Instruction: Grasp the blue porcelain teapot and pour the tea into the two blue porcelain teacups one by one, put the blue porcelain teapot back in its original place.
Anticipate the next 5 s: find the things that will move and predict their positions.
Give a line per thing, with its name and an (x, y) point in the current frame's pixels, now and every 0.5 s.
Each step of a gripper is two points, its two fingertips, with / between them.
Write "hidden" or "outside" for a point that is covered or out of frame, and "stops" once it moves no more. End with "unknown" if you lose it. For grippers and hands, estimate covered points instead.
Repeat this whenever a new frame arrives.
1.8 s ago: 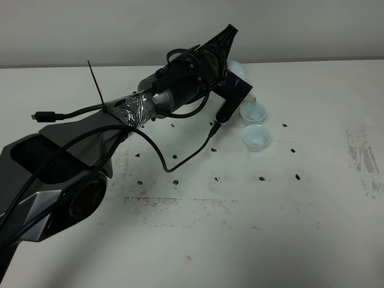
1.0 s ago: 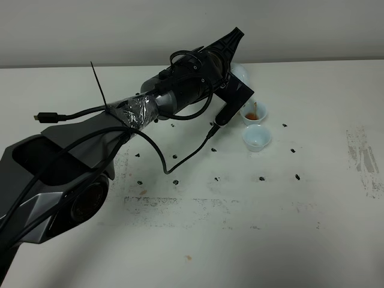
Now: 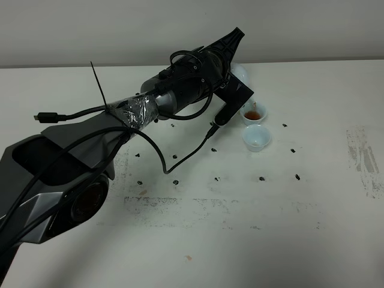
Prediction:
pale blue porcelain teapot: (232, 82) (232, 82) (232, 81) (232, 80) (232, 80) (232, 80) (232, 82) (220, 72) (214, 71) (214, 88) (210, 96)
black robot gripper: (221, 66)/(225, 71) (222, 65)/(225, 71) (222, 65)/(225, 70) (223, 65)/(225, 70) (223, 65)/(225, 70) (223, 65)/(225, 70) (222, 66)/(225, 71) (205, 63)/(208, 69) (195, 71)/(198, 77) (196, 89)/(201, 95) (193, 98)/(198, 104)

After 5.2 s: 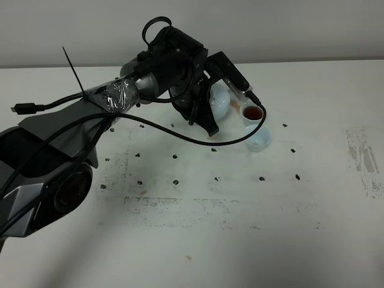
pale blue porcelain teapot: (212, 102) (208, 108) (203, 98) (199, 84) (194, 99) (189, 125) (189, 122) (190, 113) (191, 112) (192, 110) (201, 108)
black robot gripper: (196, 104)/(200, 109) (192, 111)/(197, 116) (187, 102)/(192, 107) (182, 88)/(186, 94) (176, 104)/(181, 109) (169, 127)/(173, 133) (169, 120)/(171, 127) (169, 109)/(170, 116) (171, 108)/(172, 115) (173, 106)/(174, 113) (182, 102)/(183, 109)

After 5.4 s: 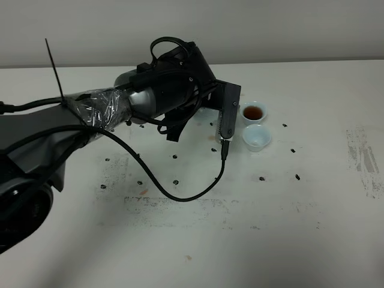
pale blue porcelain teapot: (207, 106) (217, 107) (222, 108) (224, 108) (227, 108) (228, 109) (230, 109) (232, 109) (233, 109) (235, 110) (236, 111)
black robot gripper: (188, 99)/(190, 106) (200, 98)/(201, 105) (205, 97)/(206, 104) (208, 97)/(209, 104) (212, 96)/(212, 103) (215, 96)/(214, 103) (217, 95)/(217, 102) (220, 95)/(219, 102) (221, 95)/(220, 102) (224, 96)/(223, 103) (227, 96)/(225, 103)

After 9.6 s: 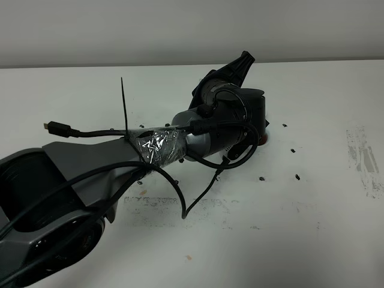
pale blue porcelain teapot: (236, 109) hidden hidden hidden hidden hidden (142, 161) (140, 166) stops
black robot gripper: (230, 94)/(226, 100) (211, 82)/(210, 88) (193, 69)/(195, 76) (175, 57)/(180, 64) (158, 92)/(164, 98) (142, 130)/(147, 135) (125, 167)/(131, 172) (124, 176)/(130, 181) (125, 180)/(131, 184) (127, 180)/(133, 184) (128, 180)/(135, 184)

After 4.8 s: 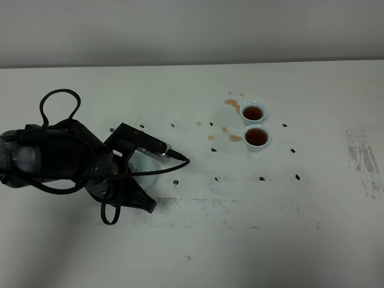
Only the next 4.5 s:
black robot gripper: (128, 180)/(134, 184) (128, 180)/(136, 183) (128, 179)/(137, 183) (125, 178)/(140, 184) (115, 179)/(143, 190) (69, 192)/(100, 202) outside outside outside outside

